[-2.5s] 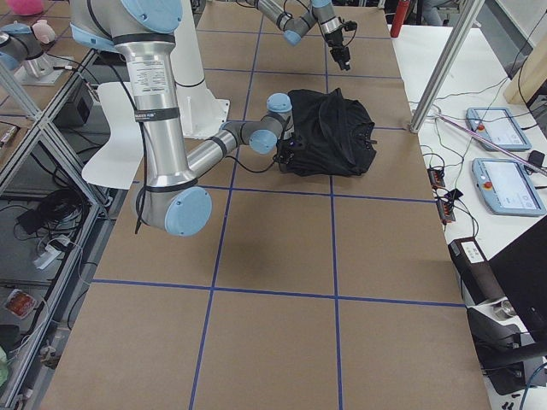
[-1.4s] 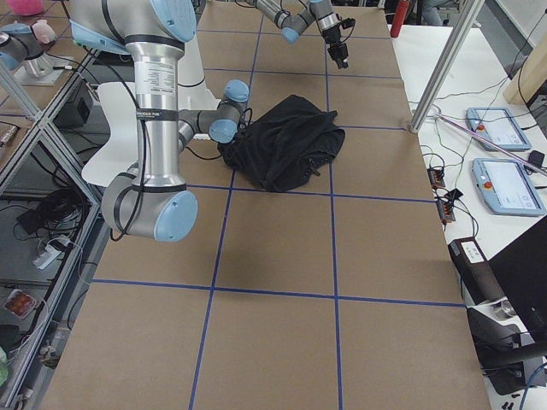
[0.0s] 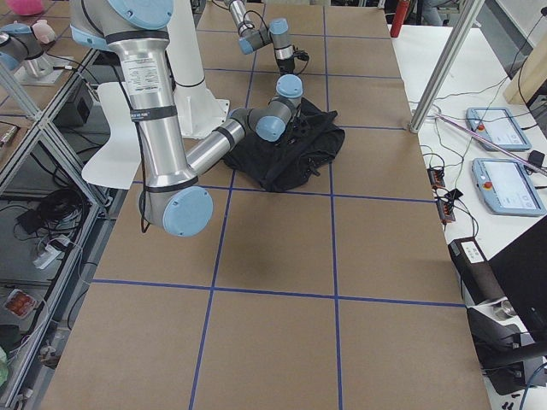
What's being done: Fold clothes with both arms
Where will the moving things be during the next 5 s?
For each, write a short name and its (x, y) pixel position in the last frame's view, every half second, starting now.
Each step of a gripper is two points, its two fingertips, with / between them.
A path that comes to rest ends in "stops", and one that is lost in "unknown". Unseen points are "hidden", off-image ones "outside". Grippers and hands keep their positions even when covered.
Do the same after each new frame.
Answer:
black garment: (285, 143) (285, 143) (285, 143) (285, 143) (285, 143) (285, 143) (294, 139) (306, 135) (318, 131) stops
robot's left gripper: (291, 94)/(295, 97) (290, 97)/(294, 99) (290, 96)/(294, 99) (289, 95)/(294, 99) (290, 96)/(293, 99) (292, 98)/(292, 98) (302, 92)/(302, 92) (340, 86)/(340, 86) (367, 92)/(367, 92) (373, 91)/(377, 93) (368, 84)/(374, 86)
robot's right gripper: (296, 134)/(278, 146) (298, 135)/(281, 147) (299, 135)/(281, 147) (299, 136)/(281, 147) (299, 136)/(281, 147) (299, 136)/(281, 148) (300, 137)/(283, 148) (303, 138)/(286, 150) (304, 138)/(287, 150) (309, 133)/(293, 146) (305, 125)/(292, 139)

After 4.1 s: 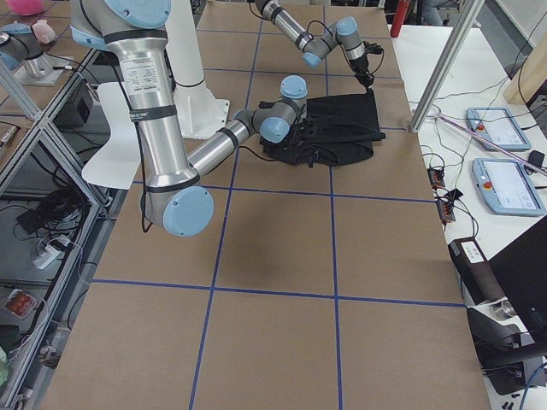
robot's left gripper: (370, 93)/(370, 93) (374, 89)/(379, 91) (363, 81)/(368, 83) (349, 73)/(355, 75) stops
robot's right gripper: (305, 137)/(288, 150) (309, 131)/(293, 144) (302, 124)/(290, 138) (287, 123)/(285, 138) (277, 129)/(279, 142) (274, 137)/(275, 143) (272, 140)/(272, 140) (269, 138)/(270, 142) (267, 132)/(269, 144) (267, 136)/(268, 141) (270, 138)/(270, 138)

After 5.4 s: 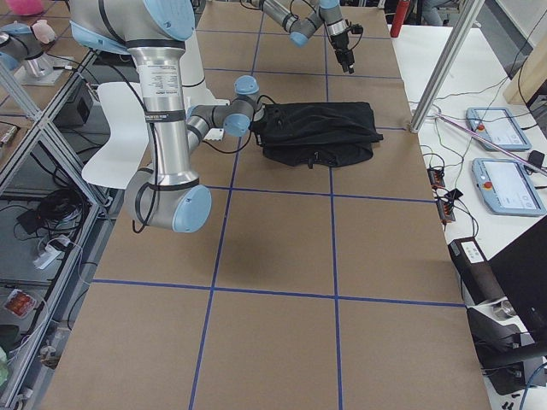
black garment: (319, 133) (313, 135) (309, 137) stops
robot's left gripper: (346, 72)/(351, 74) (346, 72)/(351, 73) (343, 70)/(348, 71) (329, 61)/(334, 62) (322, 56)/(326, 57) stops
robot's right gripper: (263, 145)/(263, 145) (250, 150)/(250, 150) (251, 142)/(249, 151) (276, 126)/(275, 141) (302, 119)/(303, 130) (316, 119)/(318, 127) (317, 122)/(319, 129) (318, 125)/(318, 128) (320, 126)/(320, 126) (315, 137)/(315, 137) (315, 146)/(315, 146)

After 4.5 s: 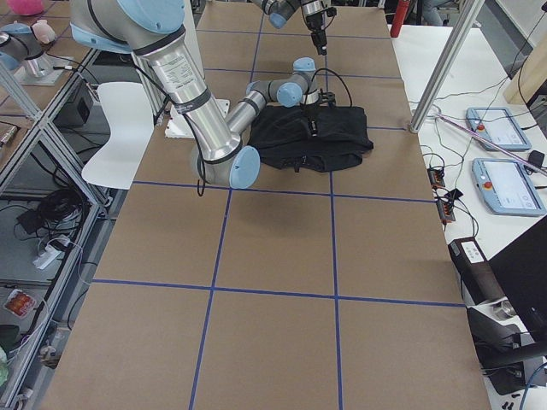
robot's right gripper: (315, 139)/(315, 139) (315, 147)/(315, 147) (318, 152)/(318, 153) (317, 148)/(319, 154) (306, 133)/(309, 144) (294, 139)/(295, 147) (288, 140)/(289, 147) (287, 143)/(287, 144) (286, 146)/(286, 146) (288, 152)/(288, 152) (290, 154)/(290, 155)

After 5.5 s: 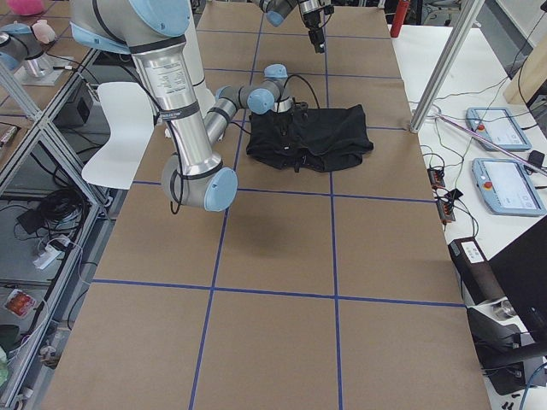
robot's left gripper: (318, 53)/(322, 54) (317, 51)/(321, 51) (318, 49)/(322, 49) (319, 48)/(322, 47) (318, 46)/(322, 45) (318, 45)/(321, 45) (317, 45)/(321, 44) (316, 43)/(319, 42) stops
robot's right gripper: (287, 144)/(288, 153) (282, 134)/(274, 147) (278, 132)/(265, 144) (270, 137)/(254, 148) (266, 145)/(250, 155) (267, 146)/(251, 156) (267, 148)/(251, 158) (268, 151)/(253, 160) (268, 153)/(254, 162) stops

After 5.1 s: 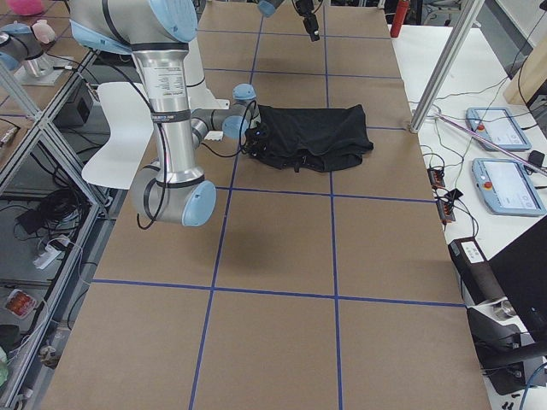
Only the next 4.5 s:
robot's left gripper: (314, 42)/(317, 41) (314, 42)/(317, 41) (314, 42)/(317, 41) (304, 50)/(310, 47) (278, 74)/(284, 73) (262, 90)/(268, 89) (250, 100)/(256, 101) (249, 104)/(255, 106) (248, 106)/(253, 108) (248, 108)/(251, 109)
robot's right gripper: (263, 154)/(256, 158) (261, 155)/(259, 155) (257, 152)/(256, 152) stops

